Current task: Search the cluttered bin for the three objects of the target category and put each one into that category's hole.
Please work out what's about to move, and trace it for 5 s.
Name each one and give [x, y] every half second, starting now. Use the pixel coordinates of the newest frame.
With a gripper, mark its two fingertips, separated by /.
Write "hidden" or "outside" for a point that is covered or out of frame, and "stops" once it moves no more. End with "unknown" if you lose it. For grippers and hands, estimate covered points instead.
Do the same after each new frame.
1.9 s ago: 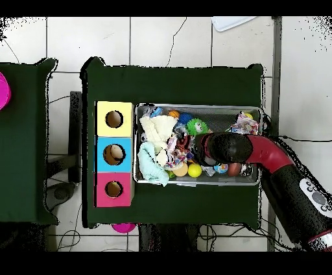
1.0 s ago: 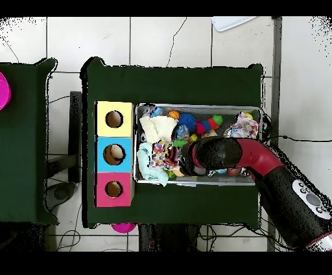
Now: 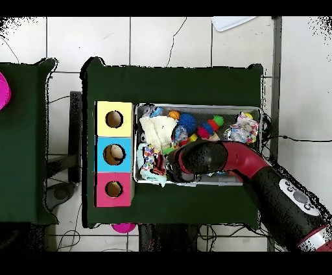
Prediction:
orange striped fish toy: [160, 164] [151, 169] [140, 171] [129, 172] [124, 172] [124, 173] [124, 173] [123, 175] [117, 178] stops
green spiky ball with face: [171, 156] [165, 160] hidden hidden hidden hidden [142, 186] [142, 189] [143, 203] [148, 208] [149, 208]
crumpled polka-dot wrapper: [153, 159] [145, 162] [142, 164] stops
gripper: [159, 167]/[160, 167] [151, 173]/[152, 173] [139, 174]/[140, 174] [129, 173]/[129, 173] [126, 173]/[126, 173] [126, 176]/[126, 176] [126, 176]/[126, 176] [123, 176]/[126, 177] [116, 176]/[126, 177] stops

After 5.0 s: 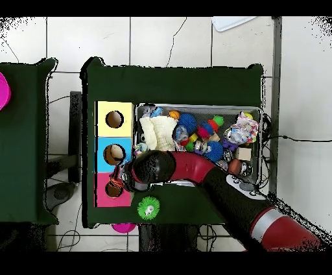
orange striped fish toy: [117, 179] [119, 183] [116, 187] [116, 188] [115, 189] stops
gripper: [116, 177]/[126, 178] [118, 181]/[124, 182] [122, 187]/[123, 187] [122, 187]/[123, 187] [119, 191]/[120, 191] [116, 192]/[120, 193] [113, 192]/[123, 194] [116, 192]/[126, 194] [119, 189]/[129, 192] [121, 186]/[130, 190] [117, 186]/[127, 190]

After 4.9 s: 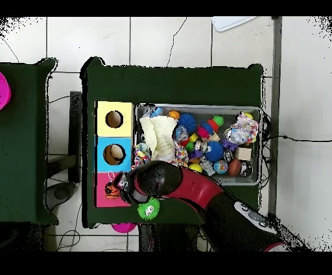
gripper: [117, 185]/[126, 190] [126, 188]/[136, 191] [139, 181]/[149, 184] [144, 174]/[154, 176] [151, 169]/[161, 171] [155, 162]/[165, 164] [155, 162]/[165, 164] [153, 161]/[163, 163] [149, 163]/[158, 165] [142, 165]/[151, 167] [143, 165]/[143, 165]

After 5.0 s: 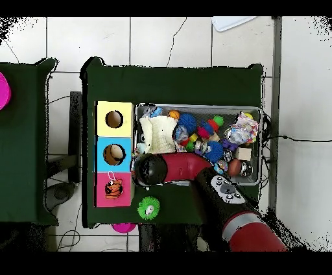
crumpled polka-dot wrapper: [143, 166] [147, 164] [156, 158] [169, 150] [182, 142] [204, 137] [224, 132] [224, 129] stops
light blue cloth: [148, 166] [149, 164] [152, 163] [155, 161] stops
gripper: [143, 165]/[143, 165] [150, 166]/[150, 166] [166, 161]/[166, 161] [179, 150]/[179, 150] [190, 142]/[190, 142] [215, 141]/[215, 141] [227, 140]/[237, 141] [224, 135]/[235, 136] [211, 138]/[222, 139] [197, 146]/[207, 148] [182, 144]/[192, 146]

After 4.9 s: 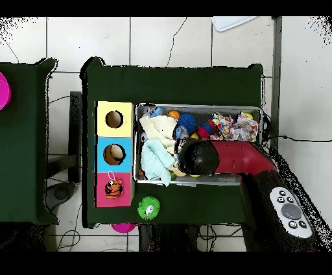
gripper: [185, 144]/[195, 146] [169, 142]/[180, 143] [154, 140]/[165, 141] [143, 144]/[154, 144] [146, 151]/[157, 150] [159, 148]/[169, 147] [167, 147]/[176, 144] [164, 148]/[174, 145] [169, 148]/[178, 148] [173, 148]/[173, 148] [172, 148]/[172, 148]

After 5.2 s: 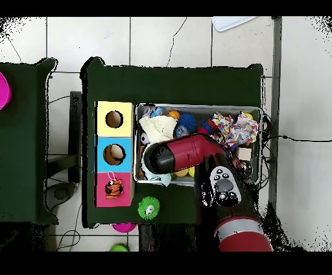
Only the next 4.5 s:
light blue cloth: [158, 162] [166, 161] [175, 160] [181, 159] [187, 159] [196, 158] [207, 155] [216, 152] stops
cream cloth: [160, 135] [163, 136] [166, 137] [166, 137] [167, 138] [167, 139] [170, 141] [172, 143] stops
gripper: [174, 148]/[174, 148] [191, 147]/[191, 147] [206, 149]/[206, 149] [212, 148]/[212, 148] [218, 146]/[218, 146] [228, 146]/[228, 146] [240, 144]/[240, 144] [249, 140]/[249, 140] [244, 140]/[255, 137] [239, 138]/[250, 134]

